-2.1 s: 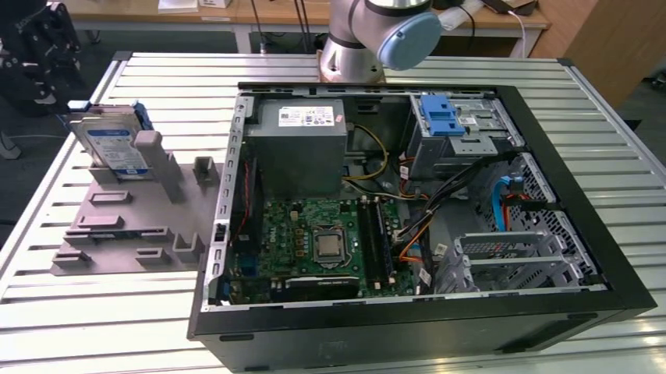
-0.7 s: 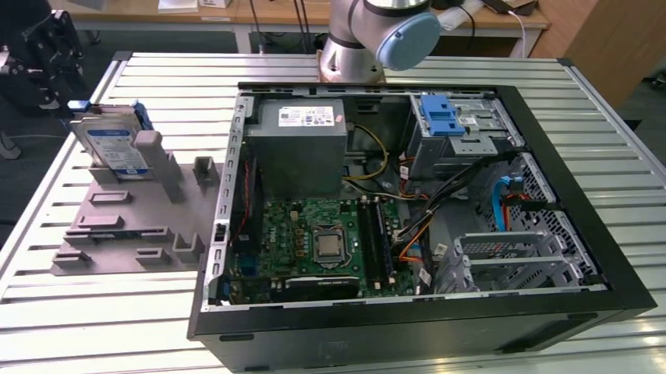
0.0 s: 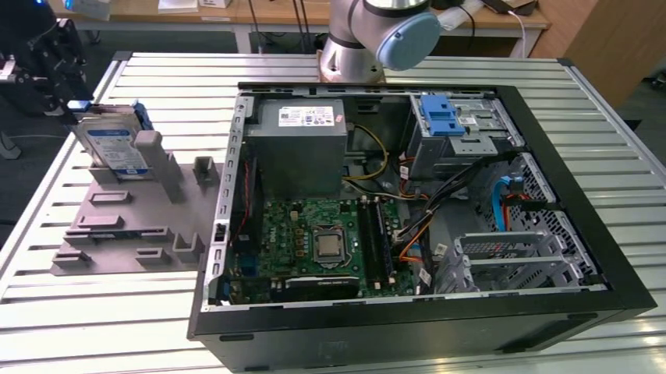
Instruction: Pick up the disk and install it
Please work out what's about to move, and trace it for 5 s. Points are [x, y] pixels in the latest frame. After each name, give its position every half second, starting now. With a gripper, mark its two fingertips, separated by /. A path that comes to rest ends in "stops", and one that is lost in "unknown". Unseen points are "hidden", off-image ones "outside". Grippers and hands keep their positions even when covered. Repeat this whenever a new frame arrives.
gripper: [88, 102]/[73, 125] [90, 106]/[76, 129] [92, 109]/[78, 132] [93, 111]/[80, 134] [93, 114]/[81, 133] stops

